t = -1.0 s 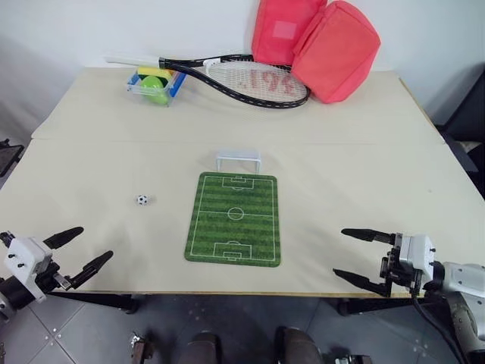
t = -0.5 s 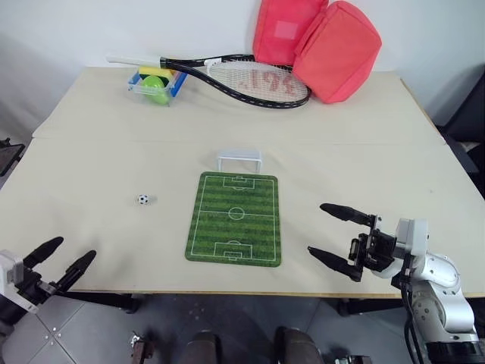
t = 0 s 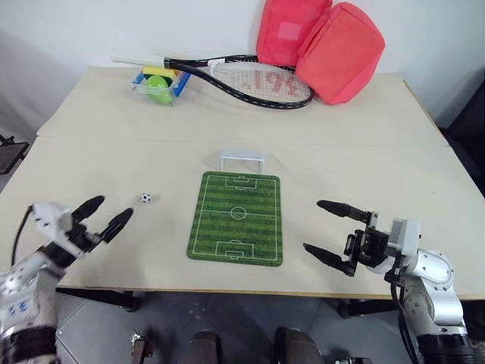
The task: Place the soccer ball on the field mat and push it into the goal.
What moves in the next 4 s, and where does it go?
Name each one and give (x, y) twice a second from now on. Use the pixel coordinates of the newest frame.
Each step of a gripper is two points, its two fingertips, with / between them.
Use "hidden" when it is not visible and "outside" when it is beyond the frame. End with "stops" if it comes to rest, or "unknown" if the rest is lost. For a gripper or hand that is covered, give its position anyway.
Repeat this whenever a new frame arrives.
small soccer ball: (145, 198) (141, 200) (173, 218) (204, 235) (230, 249) stops
left gripper: (104, 197)/(133, 209) (140, 189)/(158, 199) (176, 208)/(188, 219) (212, 228)/(217, 240) (241, 243)/(240, 256) (241, 233)/(240, 252) (236, 232)/(237, 248) (232, 242)/(234, 253) (229, 253)/(230, 259)
right gripper: (317, 202)/(303, 243) (311, 207)/(296, 246) (320, 216)/(308, 256) (330, 225)/(319, 266) (338, 233)/(327, 273) (333, 229)/(322, 269) (329, 232)/(319, 274) (327, 240)/(319, 283) (325, 248)/(318, 292)

